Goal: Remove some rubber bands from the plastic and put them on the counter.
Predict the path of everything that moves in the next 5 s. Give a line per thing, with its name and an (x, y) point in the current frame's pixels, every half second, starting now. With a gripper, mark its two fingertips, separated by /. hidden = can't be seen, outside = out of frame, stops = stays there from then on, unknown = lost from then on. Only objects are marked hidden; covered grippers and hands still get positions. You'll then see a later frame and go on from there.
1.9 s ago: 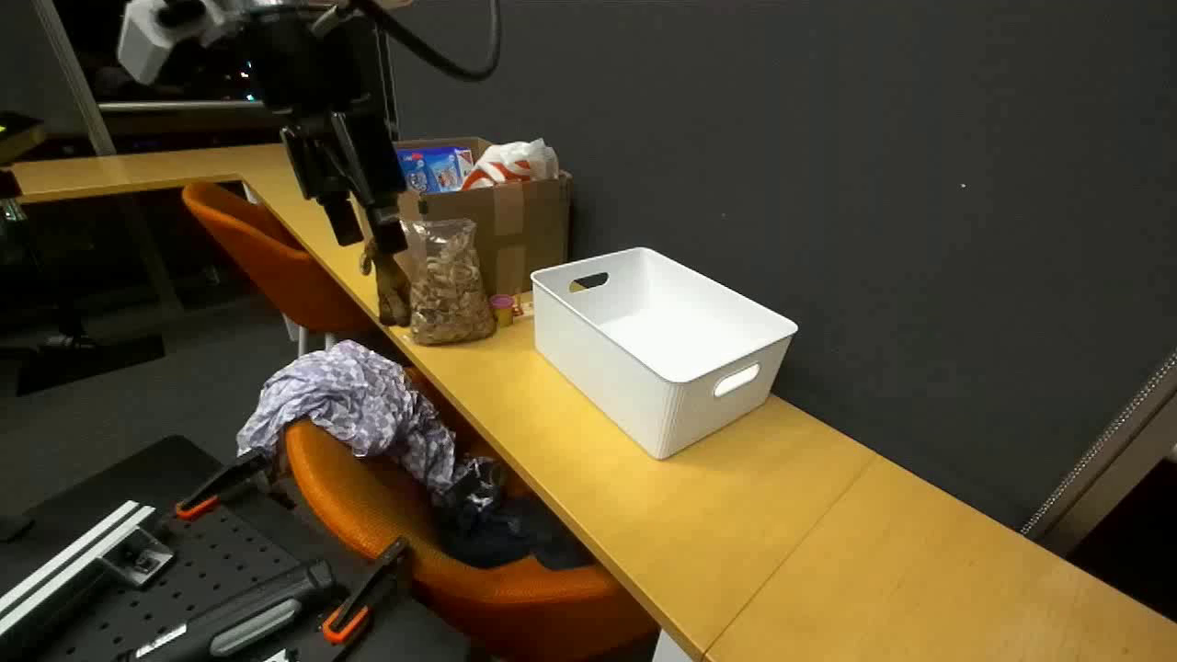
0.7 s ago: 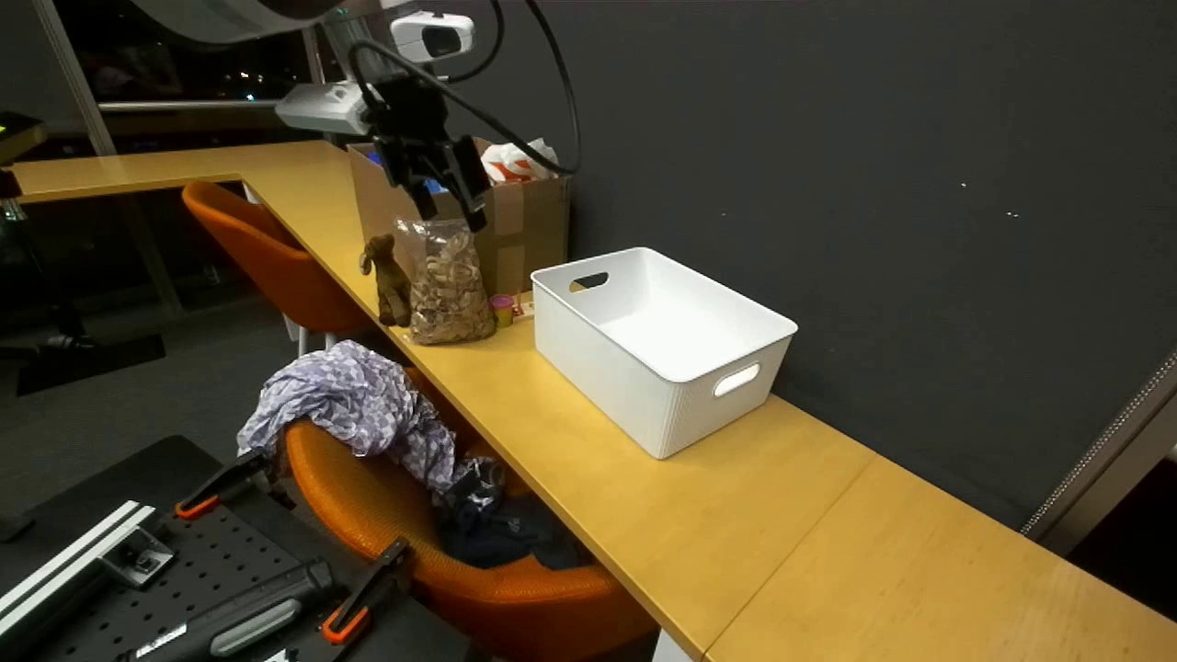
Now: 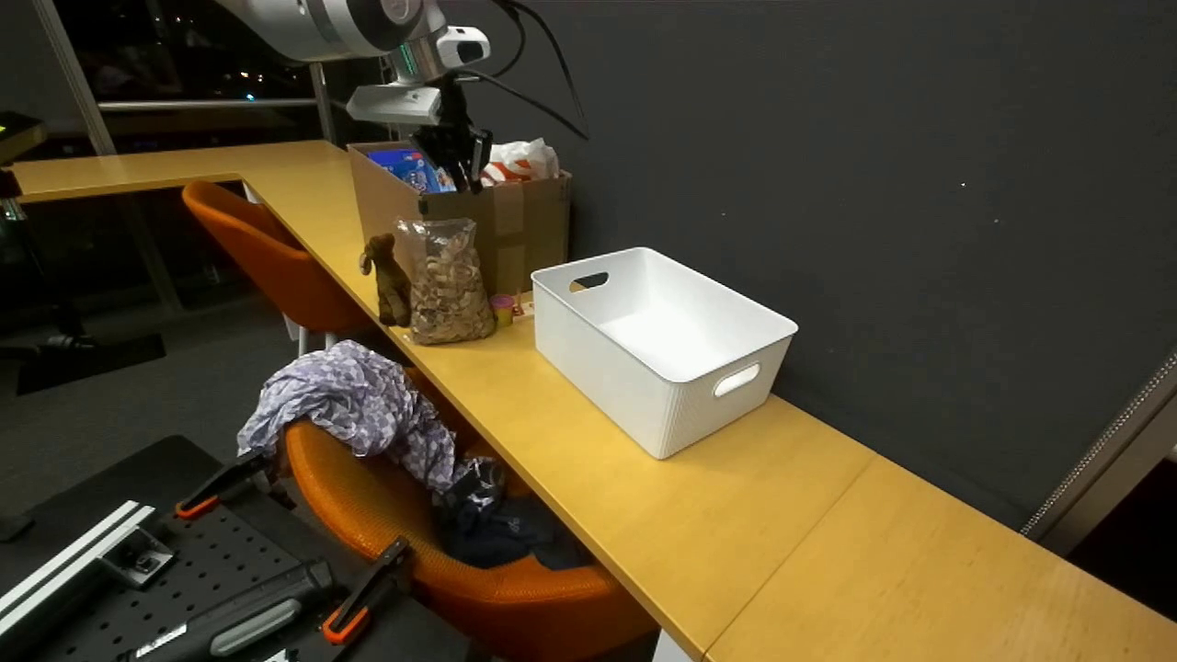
gripper: (479, 191)/(465, 190) (470, 204)/(470, 203) (437, 213)/(437, 213) (454, 232)/(454, 232) (446, 256)/(446, 256) (438, 256)/(438, 256) (449, 275)/(439, 274) (463, 291)/(429, 287) (470, 299)/(439, 294) (461, 301)/(454, 300) (461, 290)/(457, 289)

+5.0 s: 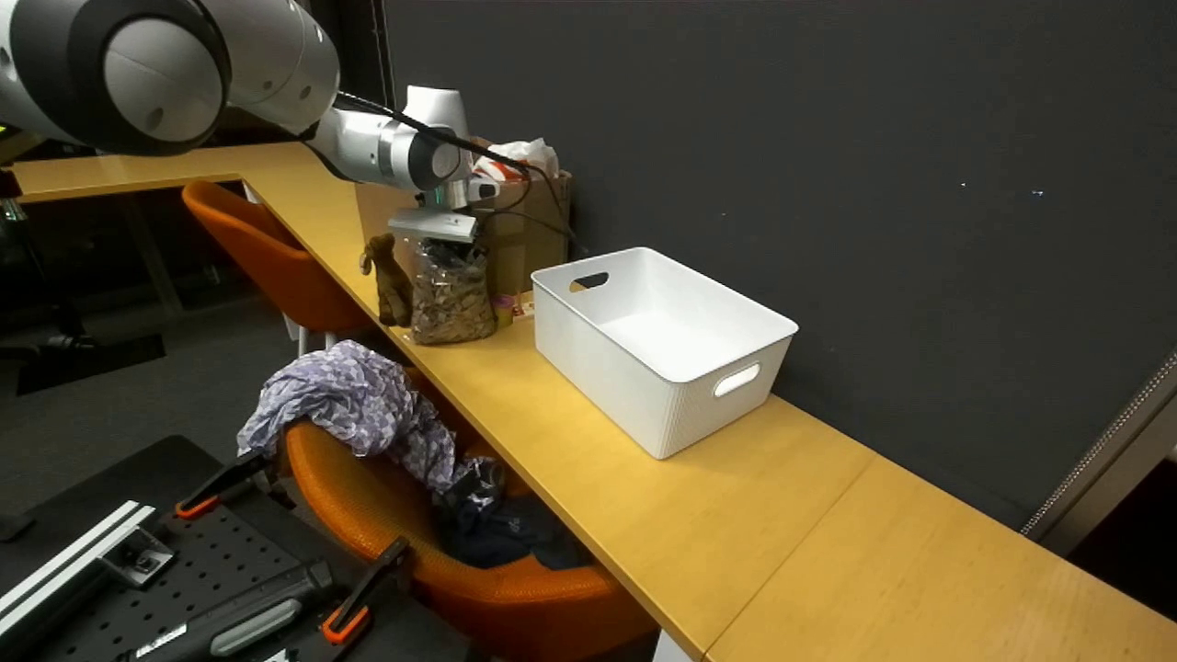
clump of tan rubber bands: (452, 298) (457, 279) (458, 257) (457, 234) (456, 211) (468, 246) (482, 290) (495, 333) (497, 355) (498, 370) (498, 370)
gripper: (461, 290)/(457, 289) (465, 266)/(460, 265) (467, 238)/(463, 237) (467, 222)/(463, 221) (468, 200)/(463, 199) (488, 202)/(484, 201) (510, 273)/(506, 271) (493, 331)/(489, 330) (501, 351)/(493, 347) (521, 348)/(492, 335) (529, 332)/(493, 316)

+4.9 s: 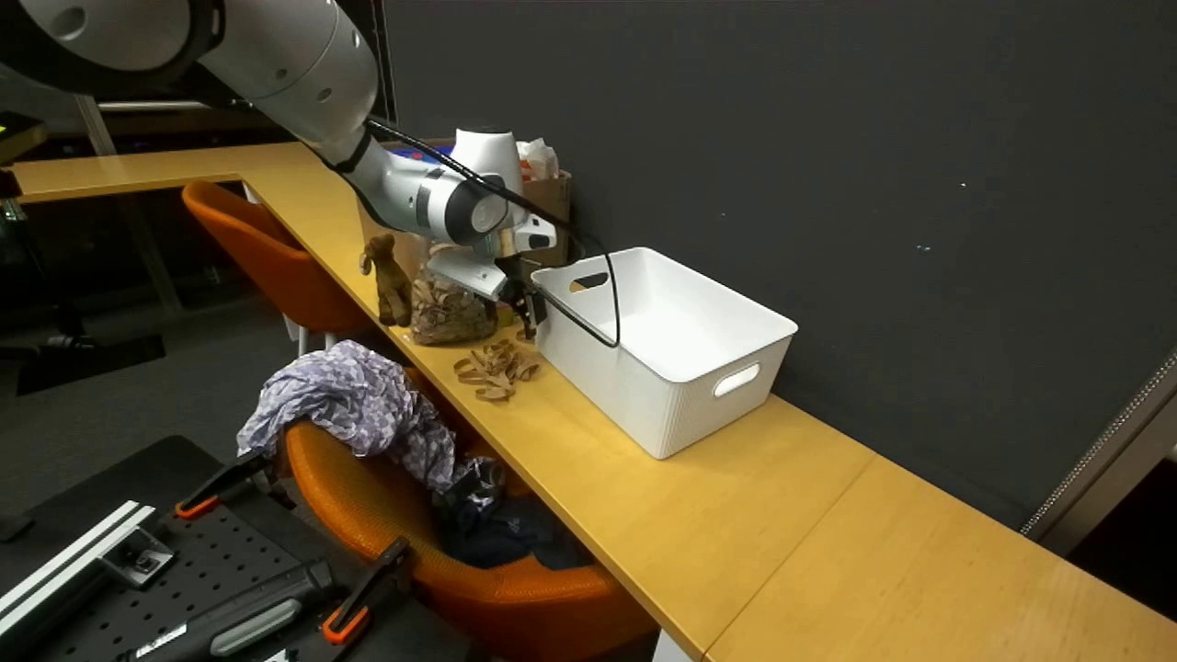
gripper: (529, 336)/(493, 319) (517, 311)/(482, 294) (510, 255)/(475, 238) (499, 216)/(463, 201) (474, 218)/(456, 213) (461, 216)/(461, 216) (456, 225)/(455, 225) (446, 250)/(446, 250) (450, 270)/(441, 269) (470, 286)/(439, 281) (479, 298)/(446, 292)

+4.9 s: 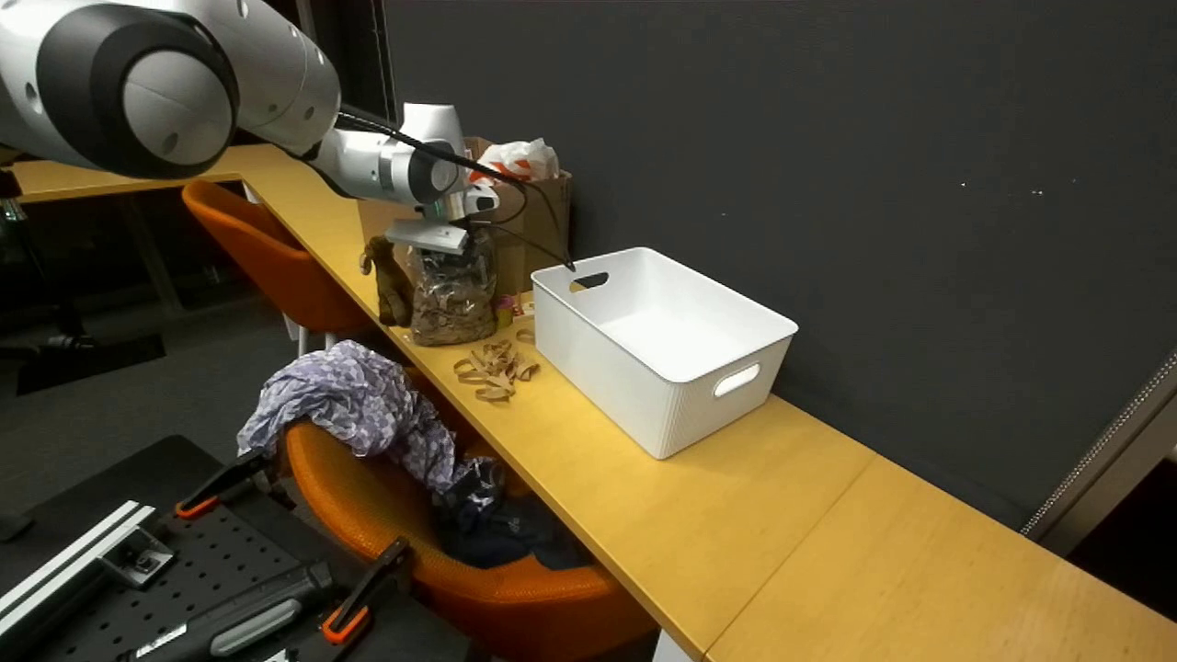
clump of tan rubber bands: (451, 307) (452, 307) (452, 295) (452, 281) (452, 243) (454, 214) (469, 221) (504, 282) (504, 342) (503, 350) (500, 359)
gripper: (480, 297)/(444, 290) (471, 299)/(457, 296) (466, 293)/(462, 292) (464, 270)/(461, 269) (463, 232)/(460, 231) (464, 202)/(460, 201) (478, 202)/(474, 201) (504, 282)/(501, 281) (511, 344)/(507, 342) (505, 341)/(496, 336) (518, 330)/(489, 318)

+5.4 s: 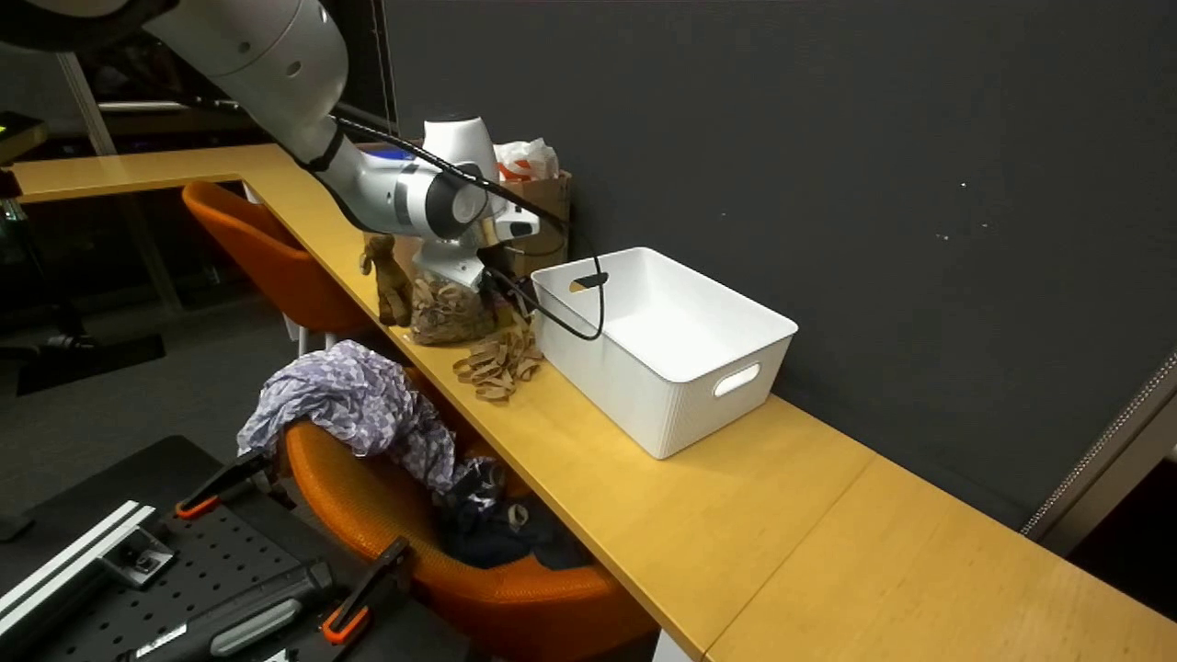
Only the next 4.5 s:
gripper: (525, 324)/(491, 309) (507, 326)/(479, 310) (490, 323)/(480, 317) (491, 325)/(485, 321) (508, 334)/(486, 319) (515, 340)/(486, 322) (514, 350)/(481, 347) (564, 344)/(531, 357) (567, 334)/(535, 347) (540, 297)/(508, 300)

